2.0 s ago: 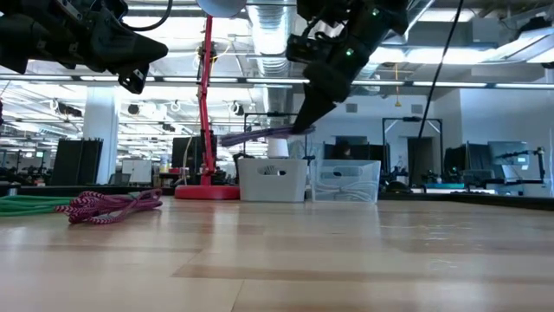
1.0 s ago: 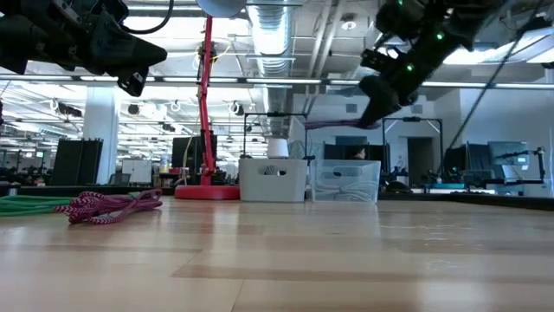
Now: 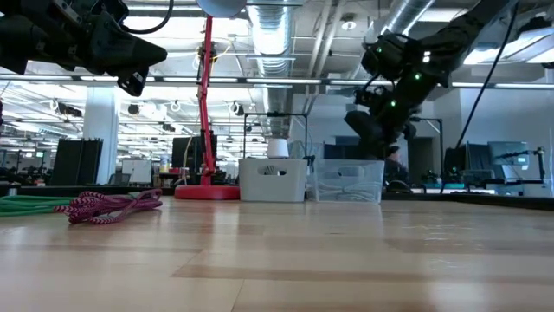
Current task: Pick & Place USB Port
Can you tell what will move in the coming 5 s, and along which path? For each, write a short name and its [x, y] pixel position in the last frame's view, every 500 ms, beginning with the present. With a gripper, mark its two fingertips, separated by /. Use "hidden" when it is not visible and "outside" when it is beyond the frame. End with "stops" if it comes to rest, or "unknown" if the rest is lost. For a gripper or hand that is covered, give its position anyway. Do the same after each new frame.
robot's left gripper: [165, 55]/[165, 55] [165, 55]/[165, 55] [167, 46]/[166, 45] [162, 93]/[161, 91] [159, 90]/[156, 87] [137, 89]/[136, 88] [133, 98]/[133, 98] [101, 154]/[100, 150] [106, 183]/[105, 175] [115, 177]/[115, 173] [91, 164]/[92, 163]
robot's right gripper: [354, 158]/[357, 158] [329, 117]/[332, 120] [323, 110]/[325, 113] [324, 112]/[326, 115] [334, 123]/[335, 125] [349, 109]/[350, 110] [385, 86]/[385, 88] [407, 116]/[407, 119] [410, 128]/[410, 131] [410, 129]/[410, 131] [416, 138]/[416, 140]

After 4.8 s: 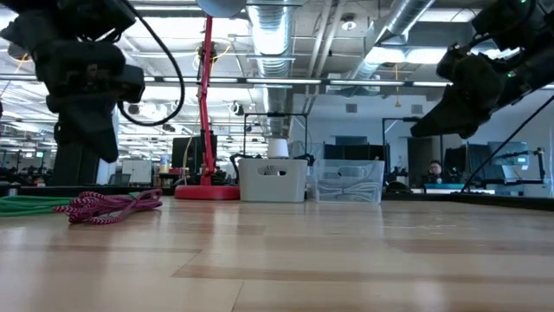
green coiled cable: [62, 205] [62, 205] [62, 205] [62, 205] [62, 205] [62, 205] [68, 204] [80, 202] [159, 126] [219, 94] [247, 80]
pink and black braided cable: [109, 207] [109, 207] [109, 207] [109, 207] [109, 207] [109, 207] [109, 207] [110, 208] [118, 208] stops
robot's left gripper: [112, 161]/[113, 159] [97, 172]/[97, 172] [103, 174]/[103, 174] [118, 152]/[118, 152] [97, 191]/[101, 189] [112, 191]/[119, 187] [104, 205]/[110, 203] [121, 205]/[121, 205] [181, 120]/[181, 120] [236, 69]/[236, 68] [264, 64]/[264, 64]
robot's right gripper: [411, 131]/[411, 133] [418, 141]/[418, 143] [419, 143]/[419, 145] [423, 149]/[423, 151] [425, 152]/[425, 153] [425, 152]/[425, 153] [425, 151]/[425, 153] [425, 152]/[425, 153] [416, 139]/[416, 140] [381, 99]/[380, 102] [342, 96]/[342, 99]

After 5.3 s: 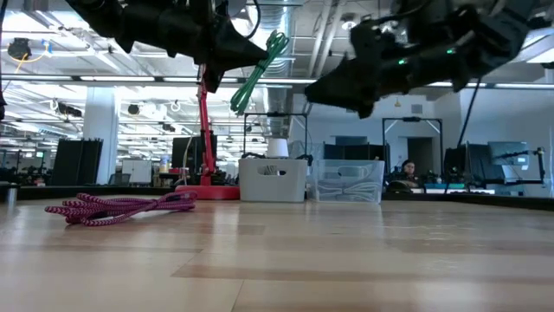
green coiled cable: [260, 73] [261, 72] [258, 71] [257, 69] [268, 81] [311, 74] [345, 131] [347, 153] [337, 165] [334, 179] [334, 179]
robot's left gripper: [266, 57]/[266, 57] [267, 55]/[267, 54] [267, 55]/[267, 54] [264, 50]/[264, 48] [239, 39]/[239, 35] [220, 55]/[220, 54] [201, 34]/[201, 34] stops
robot's right gripper: [304, 93]/[307, 98] [258, 78]/[262, 88] [245, 76]/[246, 80] [247, 81]/[247, 81] [258, 97]/[258, 97] [301, 90]/[301, 90] [338, 142]/[338, 142] [338, 167]/[339, 167] [334, 138]/[339, 141] [343, 105]/[348, 109] [332, 71]/[332, 79]

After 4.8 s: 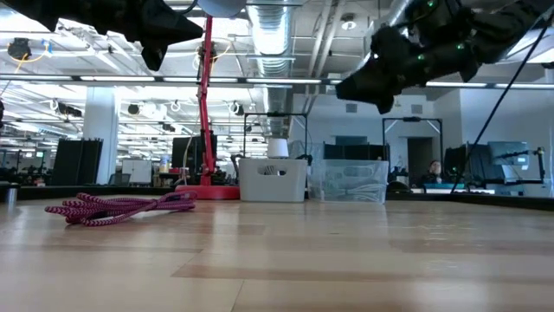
robot's left gripper: [202, 33]/[202, 32] [204, 23]/[203, 22] [200, 21]/[200, 20] [193, 113]/[193, 110] [198, 82]/[199, 76] [176, 134]/[179, 130] [183, 109]/[183, 109] [191, 95]/[191, 94] [189, 135]/[191, 133] [177, 166]/[188, 159] [172, 196]/[188, 187]
robot's right gripper: [335, 89]/[335, 95] [330, 49]/[328, 58] [362, 3]/[357, 12] [408, 1]/[399, 12] [439, 53]/[432, 61] [459, 66]/[452, 73] stops

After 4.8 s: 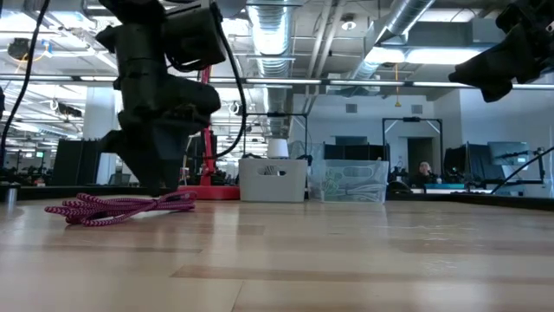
pink and black braided cable: [120, 208] [115, 206] [110, 204] [130, 191] [216, 112] [257, 111] [271, 134] [274, 150] [273, 168] [273, 177] [273, 177]
robot's left gripper: [155, 195]/[169, 189] [166, 208]/[181, 202] [176, 214]/[180, 212] [192, 189]/[194, 187] [239, 86]/[241, 84] [263, 86]/[265, 85] [274, 107]/[276, 106] [277, 134]/[279, 132] [271, 135]/[277, 131] [271, 92]/[278, 85] [218, 41]/[216, 30]

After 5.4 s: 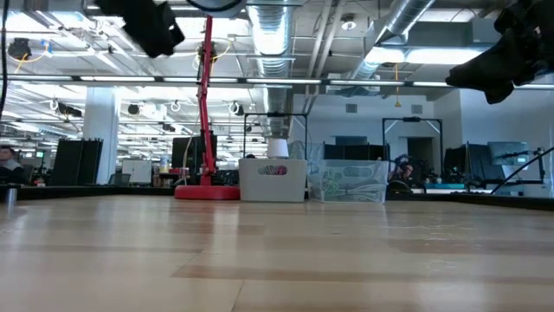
white bundled cable: hidden hidden hidden hidden hidden [9, 204] [94, 166] [197, 115] [274, 70] [291, 60] [297, 49]
robot's left gripper: [173, 53]/[163, 40] [75, 104]/[44, 90] [3, 149]/outside outside outside outside [58, 192]/[58, 192] [251, 99]/[251, 99] [298, 49]/[298, 49] [299, 47]/[299, 47] [304, 32]/[304, 32]
robot's right gripper: [452, 73]/[448, 80] [452, 74]/[448, 81] [452, 76]/[448, 82] [452, 76]/[448, 82] [452, 76]/[448, 83] [452, 76]/[448, 83] [452, 76]/[448, 82] [452, 75]/[448, 82] [449, 46]/[444, 55] [426, 44]/[423, 53] [385, 49]/[384, 61]

